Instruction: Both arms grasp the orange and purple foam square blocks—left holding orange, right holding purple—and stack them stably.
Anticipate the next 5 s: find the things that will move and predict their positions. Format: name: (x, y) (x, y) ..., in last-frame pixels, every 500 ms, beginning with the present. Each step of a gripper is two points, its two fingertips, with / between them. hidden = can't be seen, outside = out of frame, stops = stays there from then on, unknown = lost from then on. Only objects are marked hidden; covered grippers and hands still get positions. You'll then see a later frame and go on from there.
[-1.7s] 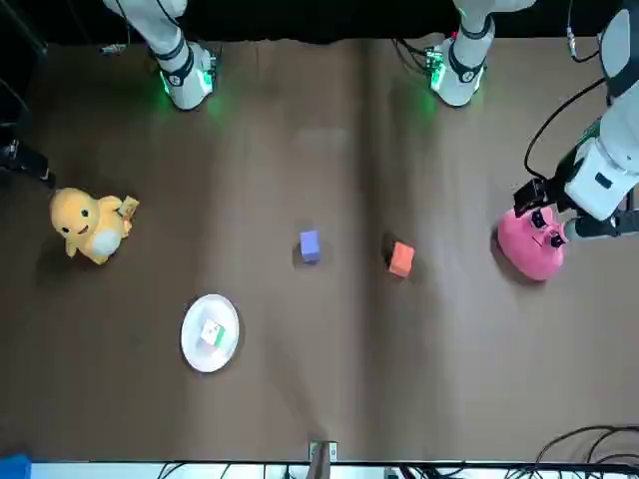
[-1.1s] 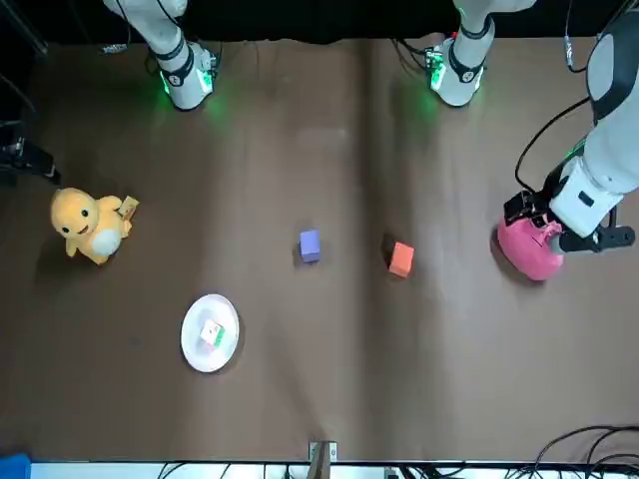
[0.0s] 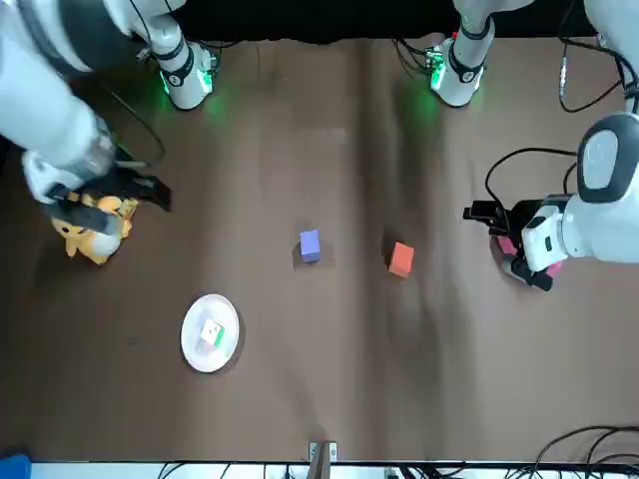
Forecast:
left gripper: (168, 211)/(150, 194) (221, 241)/(205, 212) (267, 263)/(253, 225) (286, 262)/(279, 224) (300, 266)/(296, 228) (311, 262)/(308, 227) (311, 262)/(308, 227) (312, 262)/(309, 228) (311, 255)/(310, 233) stops
right gripper: (464, 215)/(490, 233) (460, 204)/(468, 231) (455, 196)/(448, 231) (449, 197)/(436, 236) (439, 205)/(425, 245) (423, 217)/(417, 259) (417, 212)/(415, 252) (417, 218)/(416, 258) (410, 223)/(406, 262) stops

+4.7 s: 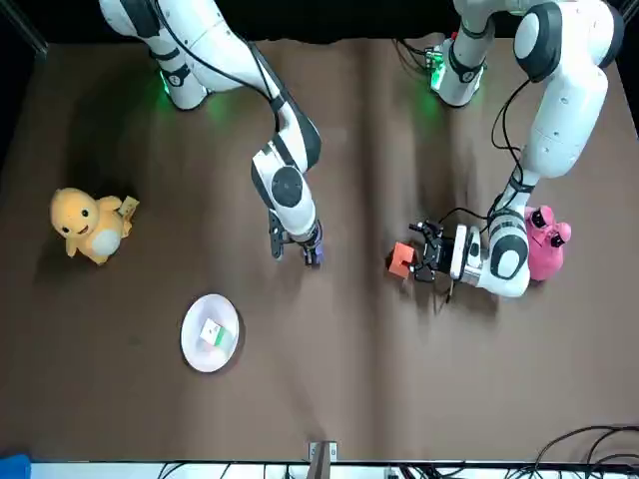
purple foam block: (313, 246) (314, 240) (315, 234) (316, 229) (316, 229) (316, 229) (316, 228) stops
orange foam block: (401, 259) (401, 260) (401, 260) (400, 261) (401, 261) (401, 259) (401, 259) (402, 258) (401, 253) (395, 264) (373, 262)
left gripper: (312, 258)/(312, 237) (312, 254)/(313, 231) (312, 249)/(314, 225) (313, 245)/(315, 221) (313, 245)/(315, 221) (313, 245)/(315, 221) (313, 245)/(315, 220) stops
right gripper: (409, 226)/(403, 263) (409, 228)/(403, 265) (409, 230)/(403, 267) (409, 232)/(402, 269) (408, 235)/(402, 272) (407, 235)/(400, 273) (404, 235)/(398, 271) (401, 236)/(394, 270) (401, 238)/(393, 265) (398, 249)/(390, 276) (376, 248)/(369, 274)

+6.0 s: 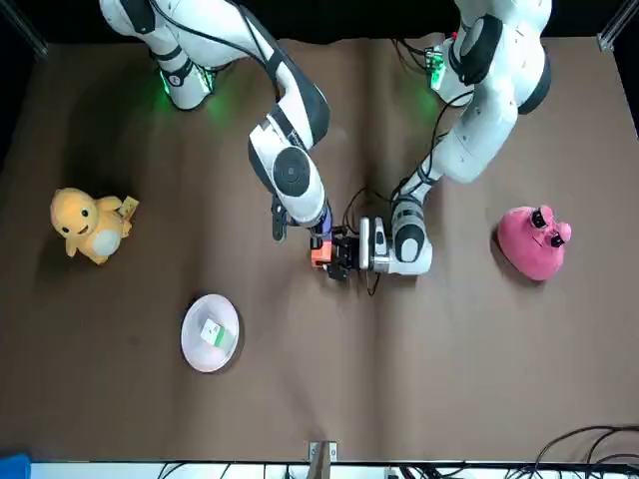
purple foam block: (321, 226) (321, 229) (319, 234) (316, 237) stops
left gripper: (318, 243)/(319, 218) (319, 246)/(320, 221) (316, 250)/(318, 226) (313, 253)/(315, 229) stops

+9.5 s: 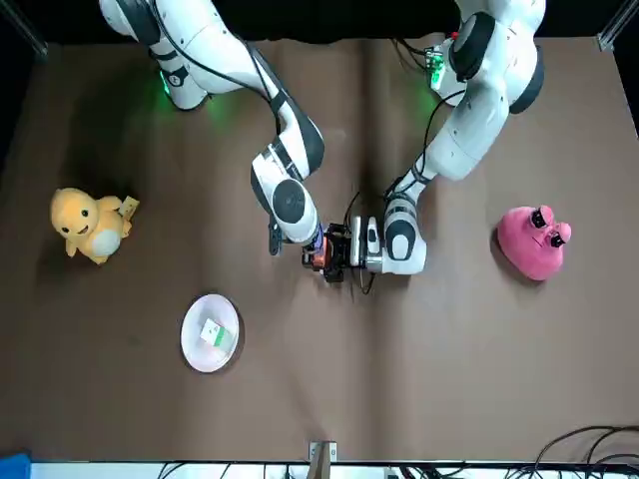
left gripper: (309, 262)/(313, 226) (309, 263)/(313, 225) (309, 263)/(313, 224) (309, 262)/(313, 223) (305, 261)/(309, 222) (293, 261)/(294, 222) (273, 249)/(268, 208) (205, 229)/(187, 193) (129, 214)/(103, 194) (105, 200)/(71, 189) (84, 189)/(42, 185)
right gripper: (318, 233)/(315, 269) (318, 233)/(315, 270) (322, 234)/(319, 271) (327, 235)/(323, 271) (335, 240)/(332, 276) (351, 254)/(351, 292) (367, 264)/(369, 304) (377, 252)/(379, 297) (387, 235)/(393, 276) (410, 231)/(424, 262) (435, 226)/(457, 247)

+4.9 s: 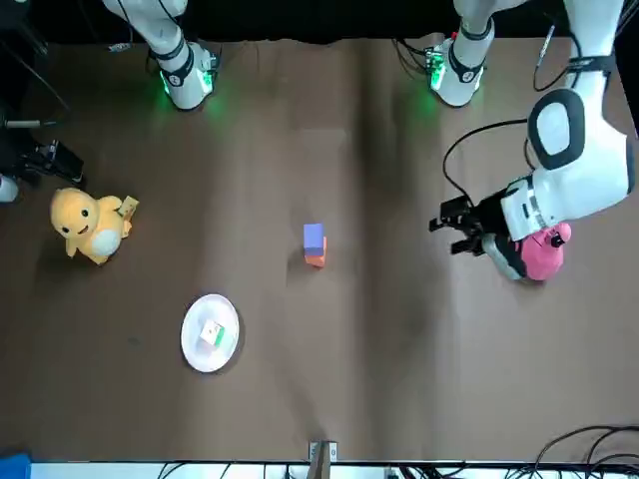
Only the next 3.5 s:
right gripper: (430, 228)/(451, 250) (465, 214)/(496, 221) (496, 200)/(537, 197) (512, 194)/(557, 196) (513, 200)/(557, 201) (517, 202)/(559, 200) (528, 197)/(575, 196) (533, 195)/(580, 194)

